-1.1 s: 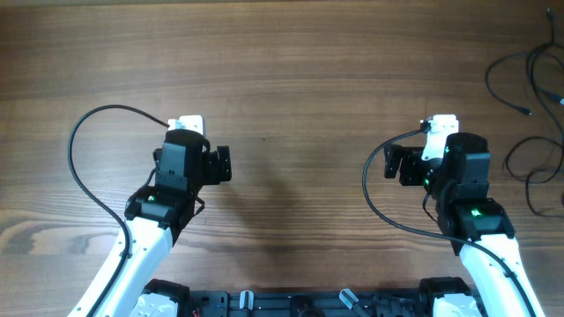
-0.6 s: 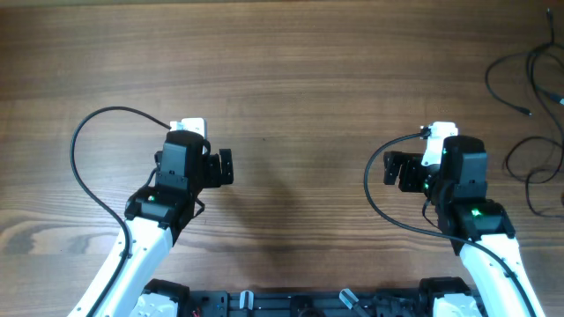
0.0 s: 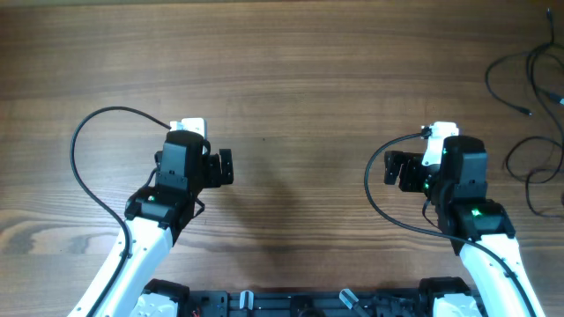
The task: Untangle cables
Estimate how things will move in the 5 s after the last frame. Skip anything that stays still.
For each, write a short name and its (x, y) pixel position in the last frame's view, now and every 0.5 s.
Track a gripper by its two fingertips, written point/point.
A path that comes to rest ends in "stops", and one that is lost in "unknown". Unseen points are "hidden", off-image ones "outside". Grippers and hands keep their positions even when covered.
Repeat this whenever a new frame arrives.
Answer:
robot's left gripper: (181, 157)/(225, 155) (181, 157)/(225, 155) (164, 168)/(207, 162) (150, 175)/(192, 167) (152, 167)/(193, 162) (156, 171)/(196, 165) (151, 167)/(199, 169) stops
robot's right gripper: (387, 155)/(429, 158) (387, 155)/(429, 158) (387, 155)/(429, 157) (387, 155)/(429, 157) (387, 155)/(429, 157) (387, 155)/(429, 157) (387, 155)/(429, 157) (387, 155)/(429, 157) (402, 140)/(447, 142) (406, 163)/(455, 160) (407, 162)/(457, 158)

